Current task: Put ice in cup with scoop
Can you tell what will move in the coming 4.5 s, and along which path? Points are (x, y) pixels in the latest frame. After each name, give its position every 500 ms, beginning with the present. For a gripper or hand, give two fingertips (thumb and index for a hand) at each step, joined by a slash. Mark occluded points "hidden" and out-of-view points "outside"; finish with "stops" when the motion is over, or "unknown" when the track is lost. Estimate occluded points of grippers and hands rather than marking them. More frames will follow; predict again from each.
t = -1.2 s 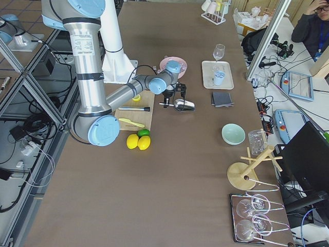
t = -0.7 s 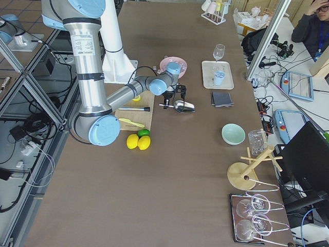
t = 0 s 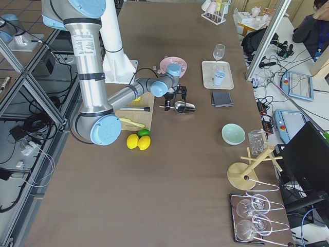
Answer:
human hand: (326, 8)/(328, 4) (327, 14)/(328, 12) (327, 19)/(328, 17) (327, 20)/(328, 19) (327, 21)/(328, 21) stops
robot's right gripper: (166, 105)/(166, 111) (166, 101)/(166, 111) (168, 100)/(169, 111) (176, 109)/(176, 120) (177, 131)/(178, 145) (174, 153)/(176, 170) (172, 160)/(174, 178) stops

